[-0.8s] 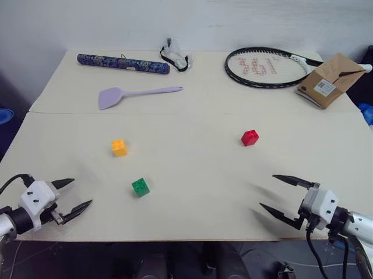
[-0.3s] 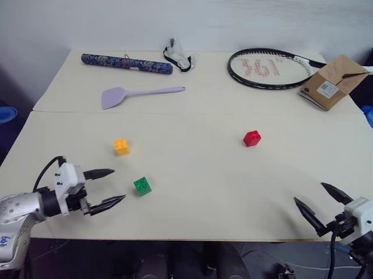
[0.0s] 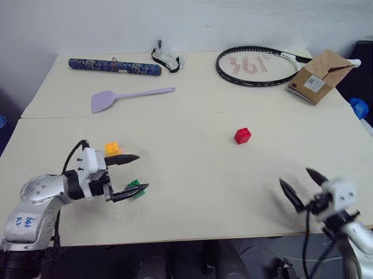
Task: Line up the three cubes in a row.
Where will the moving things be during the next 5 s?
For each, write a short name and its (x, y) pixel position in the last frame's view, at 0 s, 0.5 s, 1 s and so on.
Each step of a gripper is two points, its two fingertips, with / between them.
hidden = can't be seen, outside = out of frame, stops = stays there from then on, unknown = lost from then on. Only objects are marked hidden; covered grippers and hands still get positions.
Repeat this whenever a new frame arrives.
red toy brick: (242, 135) (249, 136) (241, 159) (233, 176) (229, 178) (230, 176) stops
green toy brick: (136, 189) (139, 189) (137, 189) (138, 188) (138, 188) (140, 187) (141, 186) (158, 176) (182, 172) (199, 178) (197, 178)
yellow toy brick: (112, 150) (116, 148) (115, 149) (115, 149) (116, 148) (119, 148) (120, 147) (123, 146) (126, 145) (125, 145) (123, 146)
left gripper: (140, 157)/(149, 184) (149, 148)/(159, 175) (149, 150)/(159, 177) (151, 155)/(160, 183) (122, 168)/(132, 194) (90, 182)/(103, 204) (121, 179)/(132, 195) (160, 167)/(168, 181) (186, 165)/(190, 180) (202, 171)/(204, 188) (154, 173)/(161, 193)
right gripper: (305, 168)/(279, 178) (262, 123)/(239, 131) (245, 149)/(234, 162) (230, 168)/(228, 184) (235, 166)/(235, 189) (248, 165)/(246, 196) (244, 171)/(242, 204) (247, 171)/(243, 205) (258, 171)/(251, 203) (266, 171)/(255, 202) (263, 159)/(253, 191)

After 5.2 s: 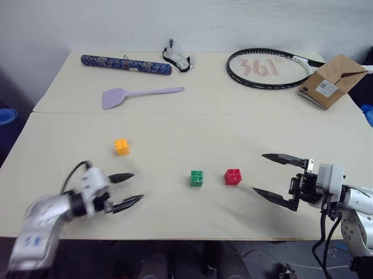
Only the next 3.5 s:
yellow toy brick: (122, 146) (127, 145) (125, 146) (129, 144) (145, 144) (157, 173) (157, 176) (154, 176)
left gripper: (135, 174)/(144, 195) (68, 162)/(96, 166) (106, 141)/(132, 139) (121, 141)/(138, 141) (139, 139)/(149, 147) (159, 165)/(159, 180) (145, 171)/(145, 188) (121, 176)/(121, 198)
right gripper: (262, 155)/(252, 187) (259, 151)/(247, 181) (252, 148)/(238, 178) (248, 153)/(234, 182) (252, 154)/(238, 184) (260, 157)/(245, 186) (264, 157)/(253, 187) (268, 156)/(262, 188)

